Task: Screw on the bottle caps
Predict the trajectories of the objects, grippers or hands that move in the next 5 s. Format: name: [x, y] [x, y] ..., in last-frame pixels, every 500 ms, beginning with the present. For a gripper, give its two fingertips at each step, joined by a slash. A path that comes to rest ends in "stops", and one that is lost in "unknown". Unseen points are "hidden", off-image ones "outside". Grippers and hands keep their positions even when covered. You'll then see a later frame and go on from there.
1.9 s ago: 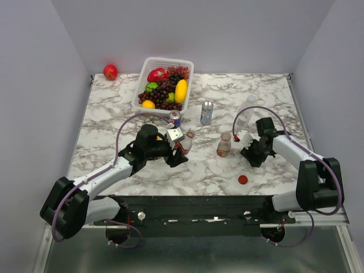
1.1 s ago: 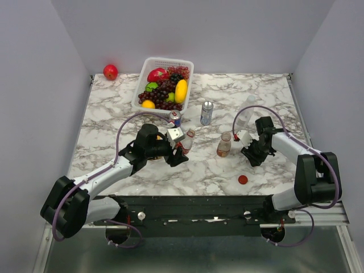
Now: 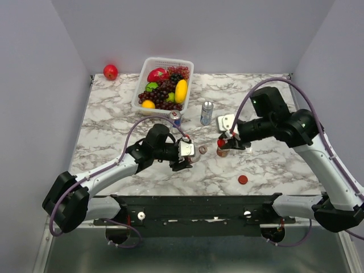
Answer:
clear plastic bottle with red label: [191, 155] [188, 155] [188, 155] [188, 156] [188, 156] [184, 154] [182, 151] [183, 149] [183, 145] [188, 147] [188, 148]
small red bottle cap: [221, 143] [208, 150] hidden hidden hidden [192, 146] [192, 142] [194, 139] [194, 135] [199, 140] [200, 142]
robot's left gripper: [192, 152]/[193, 166] [192, 150]/[192, 165] [192, 150]/[192, 165] [191, 150]/[191, 165] [190, 151]/[191, 165] [188, 149]/[190, 163] [179, 140]/[184, 153] [179, 138]/[185, 151] [182, 141]/[186, 154] [187, 145]/[188, 159] [186, 145]/[187, 159]
robot's right gripper: [221, 146]/[219, 139] [206, 150]/[203, 143] [203, 154]/[199, 147] [202, 154]/[198, 147] [201, 154]/[198, 147] [198, 152]/[196, 145] [189, 138]/[191, 134] [182, 129]/[193, 123] [203, 139]/[205, 118] [207, 147]/[201, 127] [206, 150]/[198, 137]

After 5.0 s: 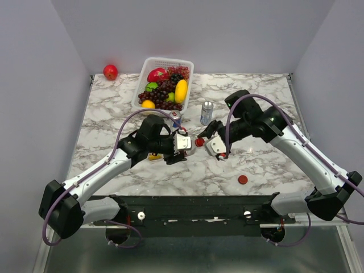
clear plastic bottle with red label: [188, 148] [187, 146] [181, 135] [182, 138] [187, 144] [189, 145] [187, 141] [179, 129] [184, 138] [188, 145] [188, 147]
small red bottle cap: [200, 142] [197, 140] [190, 125] [193, 129] [199, 138] [201, 141] [198, 135] [189, 117] [197, 132] [202, 143] [202, 145]
robot's left gripper: [186, 145]/[187, 159] [186, 142]/[187, 156] [167, 122]/[174, 134] [172, 129]/[178, 142] [185, 141]/[184, 154] [185, 142]/[183, 156] [185, 140]/[184, 154] [168, 119]/[176, 131] [171, 124]/[177, 137] [183, 141]/[182, 155] [184, 141]/[183, 155]
robot's right gripper: [205, 149]/[198, 137] [199, 142]/[197, 138] [185, 119]/[186, 116] [202, 109]/[204, 101] [205, 145]/[200, 131] [205, 145]/[200, 134] [203, 142]/[200, 136] [189, 118]/[191, 115] [203, 102]/[206, 95] [208, 150]/[203, 134] [207, 149]/[202, 139]

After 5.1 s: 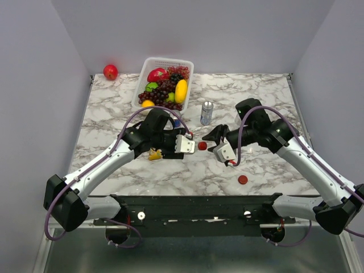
clear plastic bottle with red label: [188, 147] [188, 146] [184, 140] [182, 133] [182, 127] [188, 127] [190, 126] [190, 120] [190, 111] [190, 114] [192, 117]
small red bottle cap: [202, 146] [202, 144] [197, 133] [193, 124] [191, 117] [197, 117] [199, 115] [197, 108] [194, 95] [197, 100] [200, 104]
robot's left gripper: [184, 141]/[182, 155] [184, 139]/[183, 154] [178, 132]/[181, 146] [166, 116]/[174, 128] [180, 126]/[186, 139] [188, 129]/[191, 142] [189, 126]/[193, 140] [188, 123]/[194, 136] [185, 112]/[195, 122] [186, 117]/[193, 129] [192, 121]/[197, 134]
robot's right gripper: [208, 149]/[202, 139] [206, 148]/[202, 140] [197, 136]/[196, 130] [190, 112]/[193, 111] [203, 114]/[203, 99] [201, 116]/[198, 102] [200, 116]/[197, 104] [197, 111]/[196, 107] [192, 95]/[194, 92] [202, 89]/[203, 80] [201, 104]/[198, 94]

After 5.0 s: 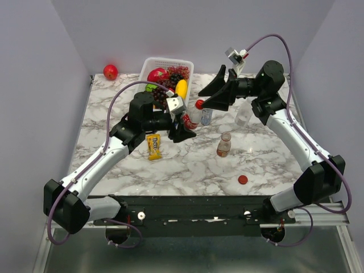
clear plastic bottle with red label: [192, 117] [193, 115] [193, 112] [193, 104] [192, 101] [193, 113] [194, 120] [194, 127] [195, 129] [195, 130] [196, 131]
small red bottle cap: [200, 104] [200, 102] [199, 97] [197, 88] [195, 85] [196, 99] [195, 109] [194, 117] [194, 119] stops
robot's left gripper: [192, 121]/[197, 134] [193, 120]/[198, 132] [194, 117]/[199, 129] [189, 106]/[199, 116] [182, 102]/[194, 111] [159, 110]/[176, 124] [143, 121]/[160, 134] [145, 122]/[161, 136] [145, 123]/[161, 136] [147, 123]/[162, 137] [159, 128]/[172, 143]
robot's right gripper: [201, 104]/[198, 94] [199, 104]/[197, 98] [197, 98]/[196, 95] [194, 88]/[196, 85] [192, 86]/[194, 83] [193, 100]/[195, 95] [192, 117]/[193, 112] [191, 121]/[192, 116] [191, 123]/[193, 117] [191, 124]/[194, 115] [207, 113]/[214, 98]

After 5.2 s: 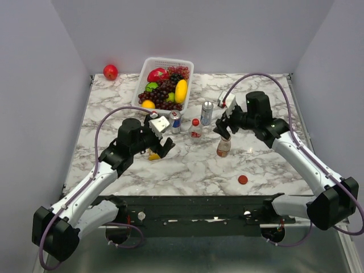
brownish wide-mouth bottle: [224, 145] [225, 146] [223, 146] [212, 140] [205, 137] [196, 139] [192, 141] [192, 142] [192, 142] [190, 145] [189, 147]
wide dark red cap: [243, 180] [243, 180] [243, 180] [243, 180] [243, 180] [243, 180] hidden hidden hidden hidden [210, 144]
robot's left gripper: [162, 128]/[175, 144] [162, 129]/[174, 145] [169, 133]/[178, 151] [196, 134]/[201, 154] [204, 136]/[208, 150] [195, 136]/[198, 149] [187, 141]/[190, 154] stops
robot's right gripper: [214, 129]/[222, 115] [219, 142]/[227, 129] [223, 143]/[226, 137] [214, 130]/[216, 122] [207, 130]/[209, 123] [226, 141]/[230, 125] [241, 185]/[239, 170] [242, 183]/[240, 169] [242, 180]/[241, 173] [227, 151]/[226, 142] [209, 152]/[207, 143]

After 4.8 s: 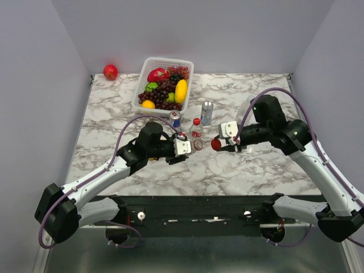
brownish wide-mouth bottle: [189, 147] [189, 147] [189, 148] [190, 148] [190, 144] [188, 139] [190, 143] [190, 146] [190, 146] [190, 144] [188, 133]
wide dark red cap: [216, 144] [203, 144] [201, 145] [201, 145] [199, 139] [197, 130] [201, 139] [202, 145] [203, 146] [202, 143] [197, 127]
robot's left gripper: [188, 144]/[189, 157] [188, 144]/[190, 157] [188, 145]/[189, 158] [188, 144]/[190, 157] [188, 140]/[191, 153] [181, 132]/[187, 144] [187, 141]/[190, 154] [189, 145]/[188, 158] [190, 145]/[189, 158] [191, 144]/[190, 157] [185, 135]/[188, 148]
robot's right gripper: [216, 149]/[215, 139] [202, 147]/[200, 138] [201, 147]/[199, 138] [202, 149]/[200, 140] [199, 144]/[199, 135] [191, 126]/[198, 122] [208, 125]/[213, 104] [212, 154]/[205, 133] [210, 158]/[203, 142] [207, 152]/[202, 140] [199, 138]/[199, 129]

